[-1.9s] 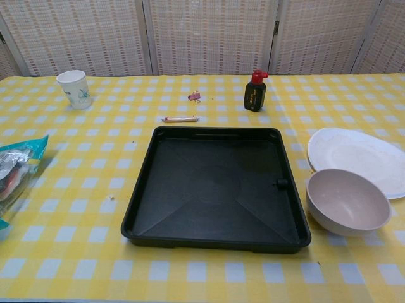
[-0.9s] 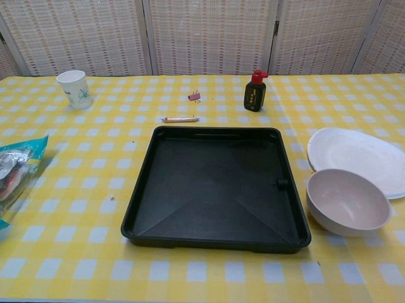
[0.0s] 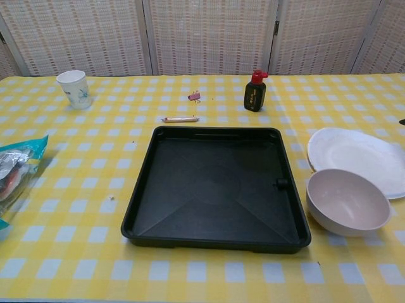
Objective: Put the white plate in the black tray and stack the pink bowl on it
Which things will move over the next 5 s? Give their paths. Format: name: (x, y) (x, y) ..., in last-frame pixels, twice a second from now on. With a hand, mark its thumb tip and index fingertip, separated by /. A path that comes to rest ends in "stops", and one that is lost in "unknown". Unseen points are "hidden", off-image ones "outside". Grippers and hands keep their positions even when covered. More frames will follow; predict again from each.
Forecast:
white plate: (363, 163) (363, 163) (355, 159) (350, 157) (353, 148) (352, 117) (312, 99) (254, 119) (212, 146) (205, 160) (208, 173)
right robot hand: outside (404, 183)/(403, 165) (403, 183)/(393, 168) (396, 179)/(388, 172) (402, 154)/(396, 148) (404, 110)/(401, 102) (360, 82)/(359, 74) (294, 99)/(292, 93) (246, 129)/(242, 124) (244, 151)/(213, 114) (247, 179)/(204, 129)

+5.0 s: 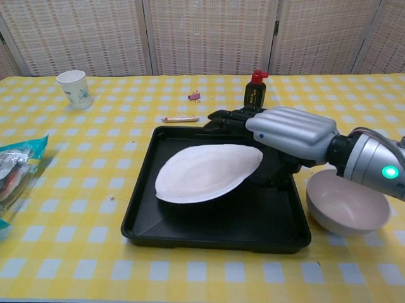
white plate: (208, 173) (211, 184) stops
pink bowl: (348, 202) (348, 202) (348, 202) (348, 202) (348, 202) (348, 202) (339, 193) (310, 161) (257, 153) (222, 158) (212, 162)
right robot hand: (247, 179)/(204, 129) (257, 192)/(206, 136) (280, 194)/(228, 133) (354, 208)/(305, 147) (402, 240)/(367, 204) (375, 233)/(358, 212) (361, 223)/(359, 215) (334, 188)/(333, 180) (280, 176)/(278, 168) (243, 179)/(240, 171) (233, 181)/(229, 172)

